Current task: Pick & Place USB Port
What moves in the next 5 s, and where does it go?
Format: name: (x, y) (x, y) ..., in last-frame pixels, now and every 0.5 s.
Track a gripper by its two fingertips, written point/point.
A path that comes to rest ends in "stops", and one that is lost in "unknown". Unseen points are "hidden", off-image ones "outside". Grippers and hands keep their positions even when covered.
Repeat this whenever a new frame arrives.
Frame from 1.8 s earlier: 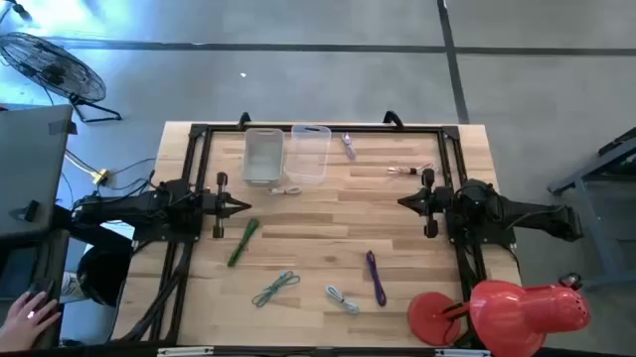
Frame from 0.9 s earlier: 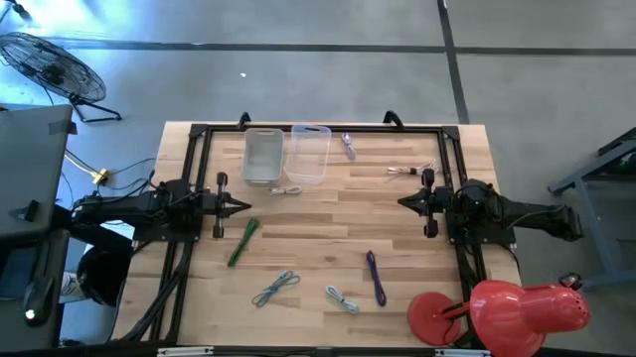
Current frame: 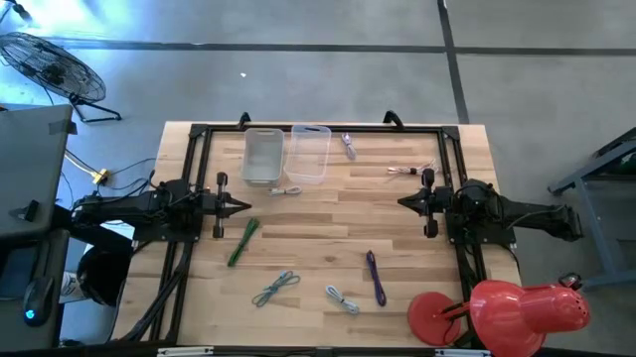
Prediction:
robot's right gripper: (397, 202)/(397, 202) (397, 199)/(397, 198) (397, 200)/(397, 199) (397, 196)/(397, 194) (398, 191)/(400, 181) (382, 189)/(384, 175) (369, 159)/(377, 145) (354, 149)/(362, 138) (342, 143)/(351, 132) (344, 140)/(354, 130) (348, 146)/(358, 136)

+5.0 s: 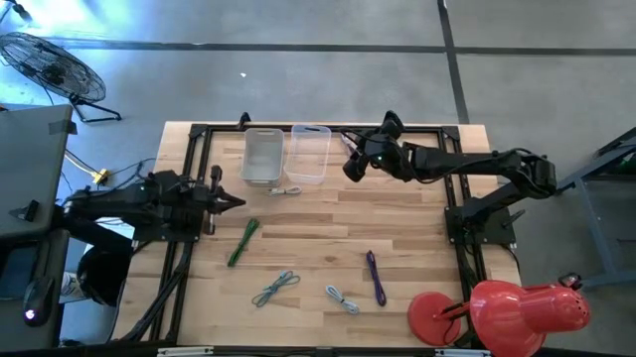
lavender USB cable: (349, 147) (349, 147) hidden hidden hidden hidden hidden hidden (347, 145) (319, 180) (308, 201)
robot's left gripper: (247, 203)/(247, 203) (259, 197)/(258, 204) (269, 189)/(268, 201) (268, 186)/(268, 199) (268, 186)/(267, 199) (268, 186)/(267, 199) (268, 187)/(267, 199) (267, 185)/(266, 197) (273, 181)/(273, 194) (300, 190)/(298, 203) (313, 201)/(311, 214)
robot's right gripper: (348, 146)/(358, 136) (352, 150)/(362, 140) (347, 143)/(358, 135) (345, 148)/(355, 141) (349, 150)/(358, 143) (347, 153)/(357, 145) (349, 156)/(354, 152) (356, 154)/(357, 154) (356, 156)/(357, 156) (332, 187)/(332, 186) (322, 205)/(322, 205)

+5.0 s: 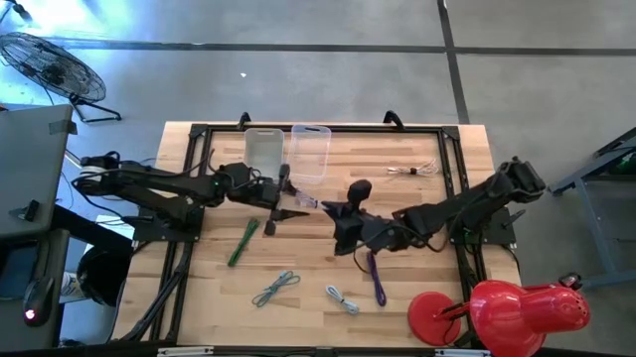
lavender USB cable: (308, 201) (306, 202) (305, 203) (303, 203) hidden hidden hidden hidden (260, 176) stops
robot's left gripper: (313, 201)/(311, 214) (314, 200)/(311, 213) (313, 200)/(310, 214) (312, 204)/(312, 206) (303, 190)/(302, 192) (245, 147)/(246, 149) (249, 153)/(250, 155) (259, 155)/(261, 164) (247, 172)/(246, 183) (228, 207)/(229, 218) (236, 233)/(240, 243)
robot's right gripper: (322, 205)/(322, 205) (320, 208)/(320, 207) (319, 204)/(319, 204) (318, 207)/(319, 205) (325, 201)/(332, 185) (327, 202)/(335, 185) (326, 202)/(335, 185) (326, 203)/(334, 186) (327, 204)/(335, 187) (326, 205)/(334, 188) (326, 210)/(331, 192)

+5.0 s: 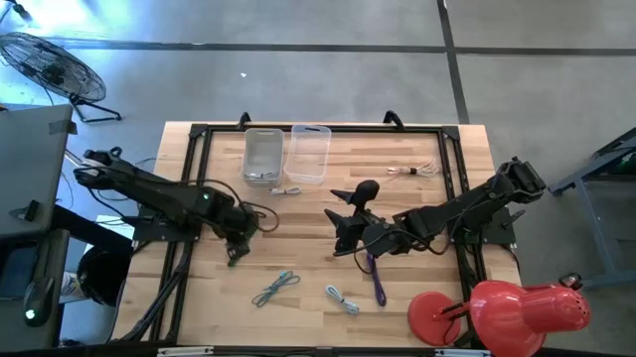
dark green cable: (243, 242) (243, 242) (243, 242) (243, 242) hidden hidden hidden (254, 193) (268, 210) (279, 224) (284, 225)
robot's left gripper: (236, 233)/(240, 243) (232, 234)/(237, 244) (240, 238)/(244, 248) (239, 238)/(243, 248) (242, 240)/(242, 242) (251, 218)/(251, 219) (246, 178)/(246, 180) (265, 199)/(265, 201) (276, 221)/(276, 223) (292, 225)/(291, 226) (295, 225)/(295, 227)
robot's right gripper: (326, 210)/(331, 192) (325, 213)/(330, 195) (325, 213)/(330, 195) (325, 216)/(329, 198) (325, 216)/(329, 198) (326, 213)/(331, 195) (333, 213)/(340, 196) (314, 232)/(317, 212) (307, 234)/(309, 212) (302, 235)/(303, 214) (298, 235)/(299, 214)

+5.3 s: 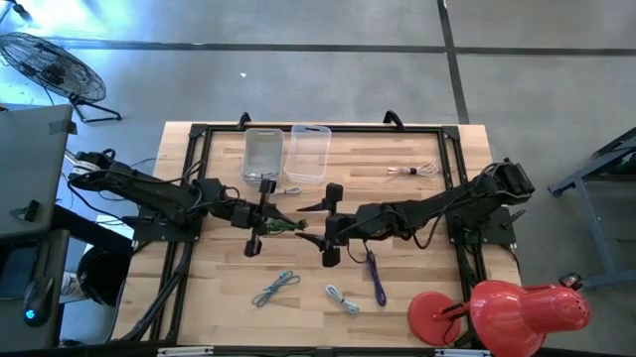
dark green cable: (284, 225) (288, 225) (294, 214) (314, 171) (320, 146) (313, 144) (306, 141) (305, 150) (309, 157) stops
robot's left gripper: (295, 226)/(295, 228) (299, 225)/(298, 229) (286, 223)/(281, 238) (267, 221)/(261, 235) (267, 223)/(261, 236) (259, 219)/(254, 233) (246, 218)/(240, 232) (248, 219)/(242, 233) (249, 221)/(243, 234) (254, 216)/(249, 229) (256, 211)/(252, 224)
robot's right gripper: (296, 233)/(297, 212) (298, 221)/(298, 219) (306, 208)/(307, 206) (332, 168)/(333, 166) (339, 150)/(340, 148) (316, 156)/(318, 154) (311, 159)/(313, 158) (311, 158)/(314, 155) (300, 171)/(303, 167) (329, 186)/(330, 181) (356, 217)/(359, 212)

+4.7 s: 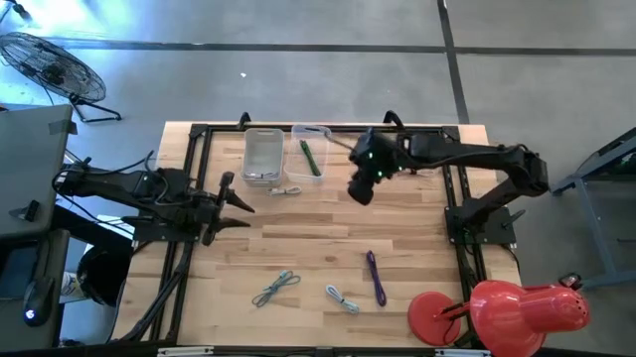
dark purple cable: (376, 279) (376, 279) (376, 279) (376, 279) (376, 279) (377, 279) (382, 276) (387, 273) hidden (345, 245) (334, 240)
robot's left gripper: (255, 212)/(251, 225) (256, 212)/(252, 224) (257, 213)/(253, 225) (262, 216)/(258, 228) (263, 216)/(258, 228) (262, 217)/(258, 228) (262, 217)/(257, 229) (271, 219)/(266, 230) (282, 212)/(280, 224) (298, 223)/(294, 235) (302, 227)/(299, 240)
robot's right gripper: (349, 187)/(351, 182) (357, 233)/(360, 227) (364, 261)/(369, 254) (370, 272)/(378, 260) (371, 273)/(379, 261) (374, 274)/(381, 264) (378, 271)/(381, 267) (377, 262)/(377, 261) (367, 241)/(367, 241) (343, 239)/(343, 239) (325, 238)/(325, 237)

